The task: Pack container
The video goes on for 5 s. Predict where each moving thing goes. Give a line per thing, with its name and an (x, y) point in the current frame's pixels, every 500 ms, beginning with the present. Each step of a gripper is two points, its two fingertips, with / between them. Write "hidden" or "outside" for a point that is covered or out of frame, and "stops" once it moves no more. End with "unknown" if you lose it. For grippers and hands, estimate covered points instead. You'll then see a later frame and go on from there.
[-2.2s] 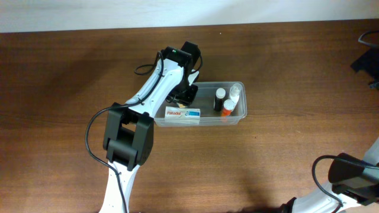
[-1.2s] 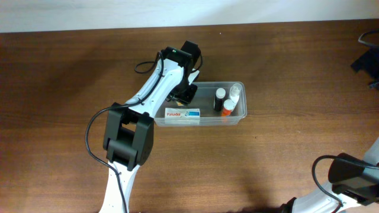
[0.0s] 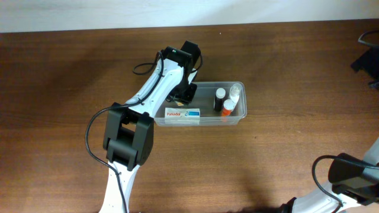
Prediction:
robot's left gripper: (176, 100)/(186, 103) (176, 100)/(186, 103) (176, 100)/(186, 103) (176, 100)/(186, 103) (176, 99)/(186, 103) (167, 82)/(194, 91) (164, 62)/(197, 73) (93, 96)/(140, 127) (52, 134)/(103, 145) (79, 121)/(119, 125) (90, 130)/(127, 135)

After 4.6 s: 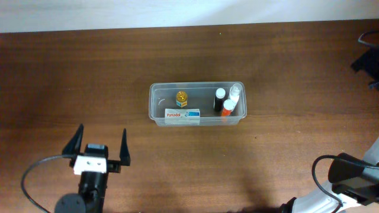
robot's left gripper: (84, 125)/(123, 129) (92, 129)/(128, 135) (100, 130)/(133, 135) (103, 133)/(135, 139) stops
robot's right gripper: (357, 72)/outside (357, 72)/outside (357, 72)/outside (357, 72)/outside (357, 72)/outside (357, 72)/outside (343, 67)/(375, 91) (299, 70)/(339, 85) (305, 71)/(342, 85) (293, 95)/(329, 99) (284, 114)/(319, 113)

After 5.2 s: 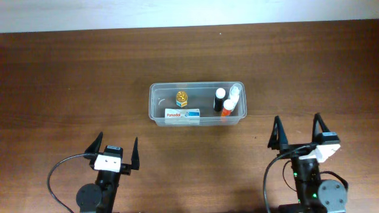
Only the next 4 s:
robot's right gripper: (277, 117)/(311, 115) (274, 122)/(306, 121) (267, 129)/(298, 127) stops

